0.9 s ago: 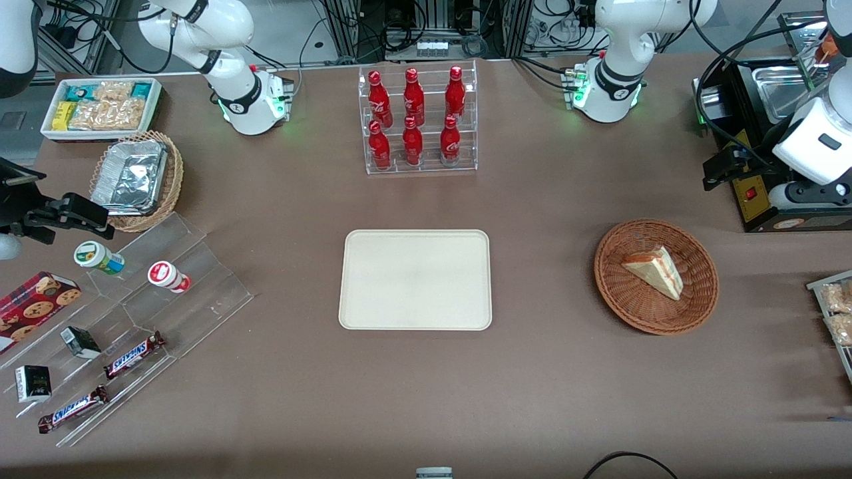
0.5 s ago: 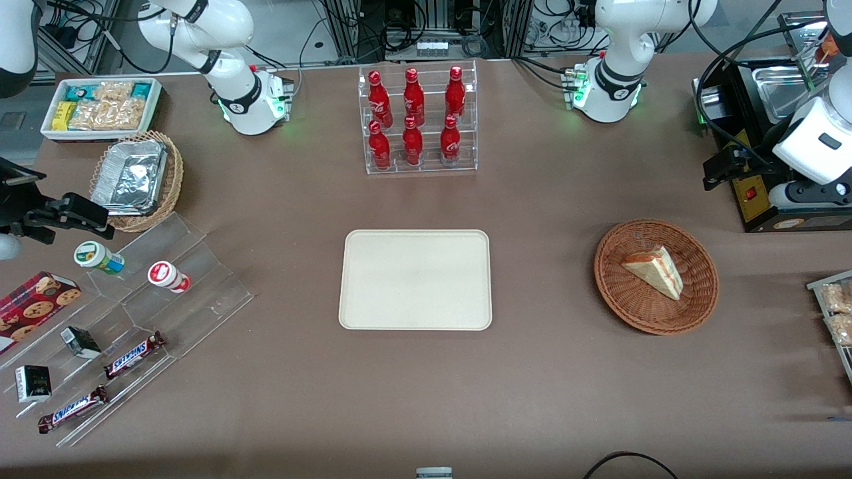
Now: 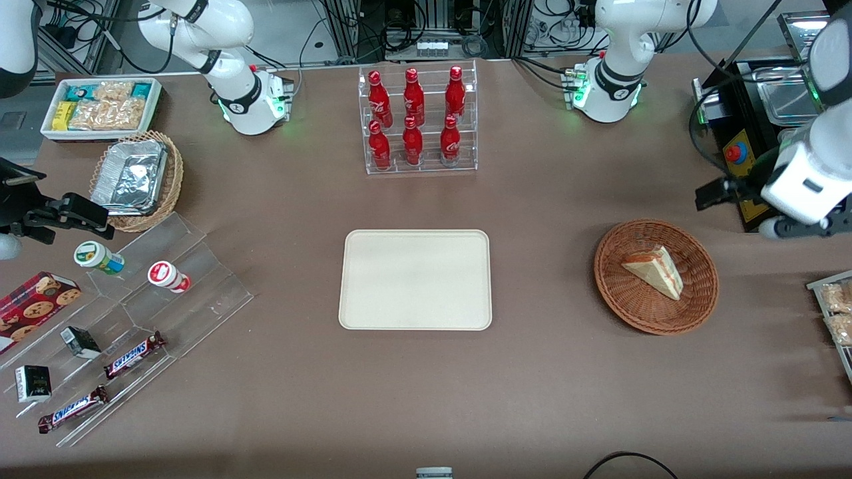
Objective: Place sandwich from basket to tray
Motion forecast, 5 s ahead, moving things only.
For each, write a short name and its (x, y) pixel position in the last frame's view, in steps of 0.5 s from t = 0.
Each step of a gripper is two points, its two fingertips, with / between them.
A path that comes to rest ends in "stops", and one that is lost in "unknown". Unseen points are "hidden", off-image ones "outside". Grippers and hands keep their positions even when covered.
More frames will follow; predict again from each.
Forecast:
triangular sandwich: (655, 271) (655, 271) (655, 271) (655, 271) (655, 271) (648, 268) (605, 267) (544, 280) (498, 280) (462, 279) (462, 279)
right gripper: (696, 193)/(699, 208) (683, 230)/(687, 242) (667, 259)/(673, 269) (652, 272)/(659, 283) (651, 268)/(657, 282) (645, 264)/(650, 279) (592, 258)/(598, 271) (532, 271)/(541, 284) (488, 275)/(501, 282) (457, 277)/(474, 279) (471, 269)/(485, 276)

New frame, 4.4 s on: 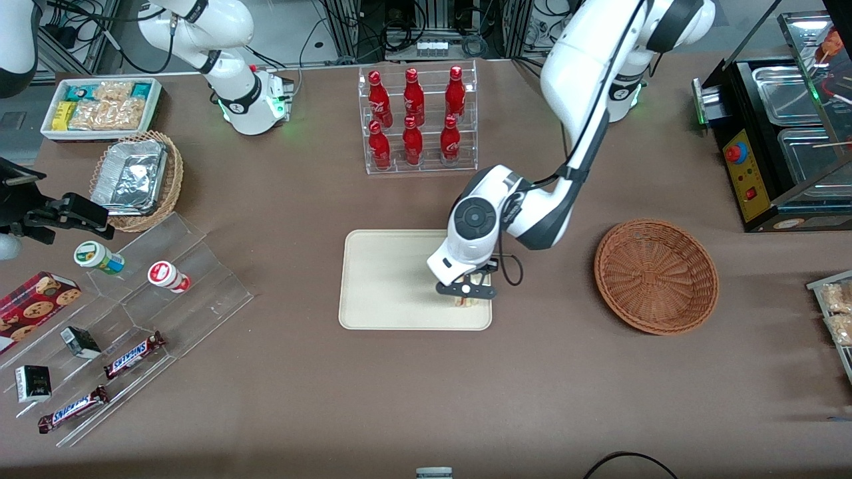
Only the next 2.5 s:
right gripper: (454, 278)/(471, 279) (468, 271)/(482, 276) (482, 264)/(494, 273) (497, 256)/(506, 270) (584, 239)/(589, 254) (631, 229)/(635, 245)

